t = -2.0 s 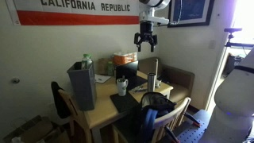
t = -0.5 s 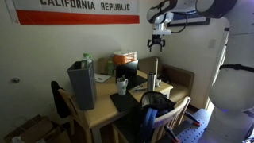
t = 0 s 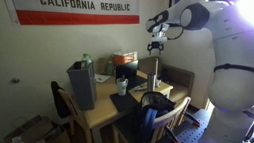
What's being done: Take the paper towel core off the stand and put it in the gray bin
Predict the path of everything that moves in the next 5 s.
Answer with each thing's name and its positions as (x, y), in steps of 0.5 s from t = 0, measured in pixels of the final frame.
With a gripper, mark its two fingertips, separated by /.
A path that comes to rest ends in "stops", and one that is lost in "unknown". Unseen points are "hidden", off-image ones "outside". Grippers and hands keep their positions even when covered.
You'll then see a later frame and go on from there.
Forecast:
cardboard paper towel core: (156, 72) (156, 72) (156, 72) (156, 72) (156, 72) (156, 72) (156, 72) (154, 73) (153, 72) (153, 69) (154, 61)
gripper: (159, 55)/(151, 55) (158, 57)/(149, 57) (156, 59)/(147, 59) (156, 60)/(147, 60) (156, 61)/(148, 62) (156, 62)/(148, 63) (155, 63)/(149, 63) (153, 63)/(152, 63) (152, 63)/(152, 63) (151, 59)/(151, 59) (153, 50)/(153, 50)

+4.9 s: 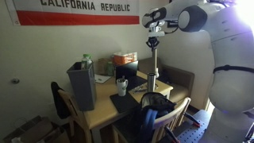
cardboard paper towel core: (154, 62) (153, 53) (152, 44) (143, 37) (118, 34) (96, 32) (87, 38) (88, 51) (90, 62) (89, 61) (87, 52)
gripper: (153, 51)/(152, 51) (153, 42)/(153, 42) (153, 31)/(152, 31) (144, 23)/(143, 23) (121, 20)/(121, 20) (102, 16)/(101, 16) (96, 21)/(95, 21) (96, 34)/(96, 33) (98, 45)/(97, 44) (97, 42)/(97, 42) (96, 34)/(95, 34)

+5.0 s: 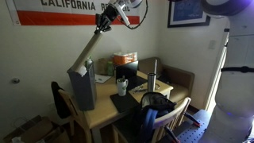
cardboard paper towel core: (87, 52) (81, 47) (81, 48) (83, 53) (84, 58) (84, 61) (84, 62) (87, 61) (88, 61) (87, 62) (86, 63)
gripper: (96, 34)/(95, 34) (89, 30)/(89, 29) (89, 32)/(89, 32) (91, 38)/(91, 38) (92, 45)/(91, 44) (92, 50)/(92, 49) (93, 50)/(92, 49) (96, 49)/(96, 49) (98, 50)/(98, 50) (102, 53)/(96, 52) (104, 51)/(95, 49)

